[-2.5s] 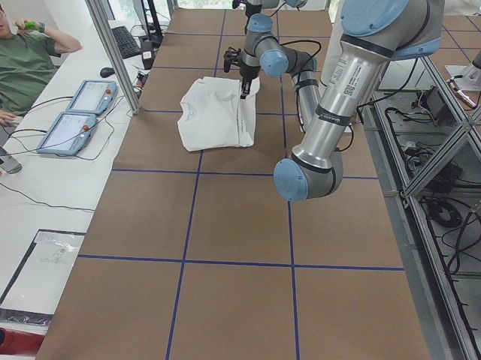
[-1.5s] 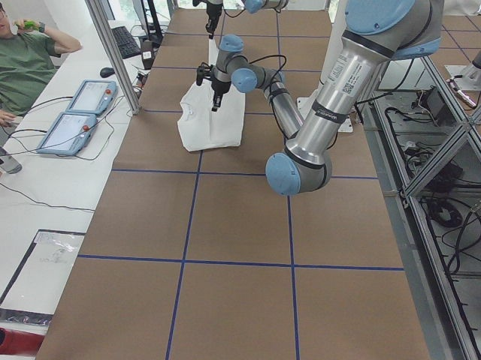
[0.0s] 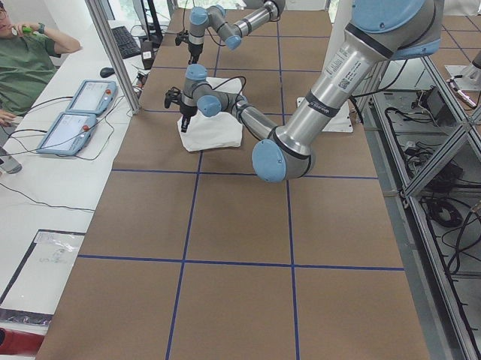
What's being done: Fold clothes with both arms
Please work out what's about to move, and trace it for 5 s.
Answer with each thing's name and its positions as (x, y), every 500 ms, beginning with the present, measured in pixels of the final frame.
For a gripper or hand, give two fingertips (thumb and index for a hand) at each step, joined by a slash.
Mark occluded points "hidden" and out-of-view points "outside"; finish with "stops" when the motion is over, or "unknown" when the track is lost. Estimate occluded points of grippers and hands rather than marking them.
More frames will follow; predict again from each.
white shirt: (211, 115) (211, 115) (211, 115) (211, 115) (211, 115) (211, 115) (210, 118) (205, 130) (196, 139) (186, 147) (183, 149)
robot's left gripper: (184, 132)/(184, 131) (185, 130)/(187, 124) (206, 132)/(210, 117) (231, 141)/(233, 126) (235, 146)/(237, 131) (236, 145)/(237, 137) (236, 142)/(236, 142) (210, 158)/(210, 157) (163, 167)/(163, 167) (146, 163)/(149, 159) (153, 159)/(163, 146)
robot's right gripper: (193, 70)/(193, 70) (192, 70)/(194, 66) (192, 70)/(195, 61) (192, 71)/(196, 61) (193, 71)/(196, 62) (193, 71)/(197, 62) (194, 71)/(197, 62) (195, 72)/(198, 63) (196, 74)/(200, 66) (196, 82)/(200, 73) (190, 100)/(195, 91)

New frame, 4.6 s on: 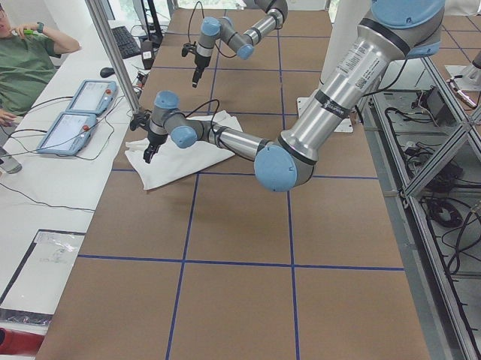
white shirt: (183, 149) (183, 149) (183, 149) (183, 149) (183, 149) (184, 149) (185, 148) (192, 143) (207, 131) (222, 119) (226, 116)
hand on the right: (20, 34)/(11, 29) (20, 34)/(10, 29) (20, 34)/(9, 29) (20, 34)/(10, 29) (20, 34)/(10, 29) (20, 34)/(11, 29) (20, 34)/(11, 29) (22, 34)/(13, 29) (25, 33)/(18, 27) (28, 31)/(22, 25) (27, 32)/(22, 27)
robot's left gripper: (148, 162)/(153, 155) (155, 159)/(165, 145) (157, 159)/(167, 144) (158, 159)/(168, 145) (158, 159)/(168, 145) (158, 160)/(168, 146) (158, 160)/(168, 145) (159, 159)/(169, 145) stops
robot's right gripper: (195, 86)/(199, 77) (190, 106)/(194, 96) (190, 117)/(194, 109) (191, 120)/(194, 114) (192, 120)/(194, 115) (193, 119)/(193, 118) (194, 119)/(194, 119) (208, 110)/(208, 110) (227, 95)/(227, 95) (239, 90)/(239, 89) (245, 91)/(245, 89)

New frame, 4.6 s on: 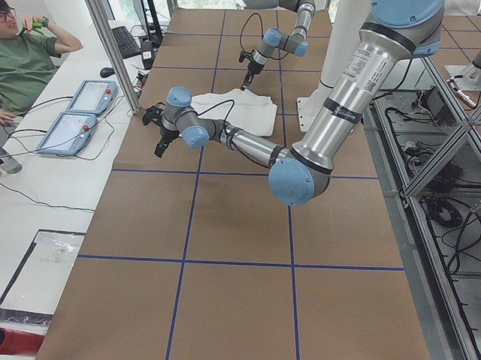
hand on the left: (16, 115)/(14, 121) (16, 115)/(14, 121) (16, 115)/(14, 121) (19, 110)/(17, 116) (28, 87)/(29, 94) (37, 65)/(41, 72) (46, 57)/(51, 63) (54, 61)/(60, 66) (62, 65)/(69, 70) stops
hand on the right: (29, 31)/(23, 25) (27, 33)/(21, 28) (25, 35)/(18, 30) (25, 37)/(17, 33) (26, 43)/(21, 37) (28, 48)/(25, 40) (35, 53)/(32, 46) (46, 57)/(43, 53) (56, 61)/(54, 60) (61, 63)/(58, 63) (63, 62)/(60, 63)
robot's right gripper: (241, 90)/(241, 90) (245, 92)/(246, 88) (241, 99)/(242, 88) (247, 103)/(245, 91) (247, 105)/(246, 93) (247, 105)/(246, 92) (248, 104)/(246, 91) (250, 100)/(247, 86) (253, 86)/(250, 72) (253, 86)/(249, 74) (259, 101)/(253, 91)

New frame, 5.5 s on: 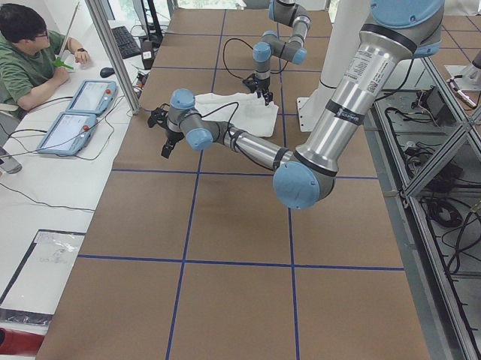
hand on the left: (62, 66)/(68, 70) (62, 65)/(68, 69) (62, 64)/(69, 68) (62, 63)/(69, 67) (61, 61)/(68, 65) (59, 57)/(65, 61) (55, 56)/(61, 59) (51, 55)/(57, 56) stops
robot's left gripper: (166, 157)/(176, 142) (166, 157)/(176, 142) (166, 157)/(176, 142) (167, 157)/(176, 142) (167, 157)/(176, 142) (172, 154)/(181, 138) (201, 146)/(207, 128) (235, 142)/(237, 123) (253, 138)/(252, 120) (260, 134)/(259, 117) (267, 136)/(266, 119)
robot's right gripper: (266, 105)/(258, 98) (266, 101)/(263, 98) (264, 99)/(264, 99) (267, 90)/(267, 90) (276, 91)/(275, 90) (267, 90)/(262, 81) (260, 82)/(259, 74) (261, 83)/(263, 78) (264, 84)/(266, 81) stops

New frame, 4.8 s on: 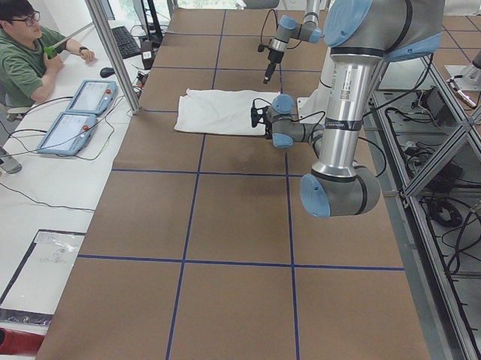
robot's left gripper: (264, 135)/(263, 118) (271, 136)/(270, 120) (273, 136)/(272, 121) (273, 135)/(272, 124) (272, 128)/(272, 127) (272, 127)/(272, 126) (272, 127)/(272, 126) (272, 123)/(272, 122) stops
robot's right gripper: (264, 84)/(267, 81) (265, 85)/(267, 82) (265, 85)/(268, 82) (265, 85)/(268, 82) (267, 86)/(269, 83) (272, 92)/(279, 90) (273, 99)/(282, 96) (271, 99)/(280, 97) stops

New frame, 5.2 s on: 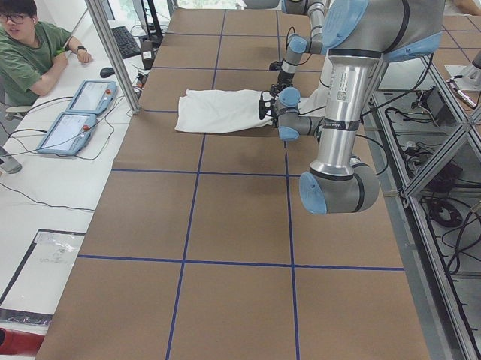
white shirt: (228, 110) (228, 110) (229, 110) (230, 111) (231, 112) (230, 114) (227, 115) (223, 117) (221, 118) stops
robot's left gripper: (272, 120)/(272, 119) (272, 120)/(272, 119) (273, 118)/(273, 117) (278, 105)/(278, 104) (276, 92)/(276, 91) (250, 89)/(250, 88) (231, 103)/(231, 102) (216, 117)/(216, 116) (207, 127)/(207, 126) (202, 130)/(203, 120) (192, 137)/(199, 122)
robot's right gripper: (271, 102)/(279, 101) (274, 102)/(277, 102) (276, 98)/(276, 98) (279, 88)/(280, 88) (278, 78)/(278, 78) (261, 73)/(262, 73) (235, 79)/(236, 79) (216, 93)/(216, 92) (209, 100)/(209, 100) (206, 100)/(209, 99) (206, 104)/(214, 97)

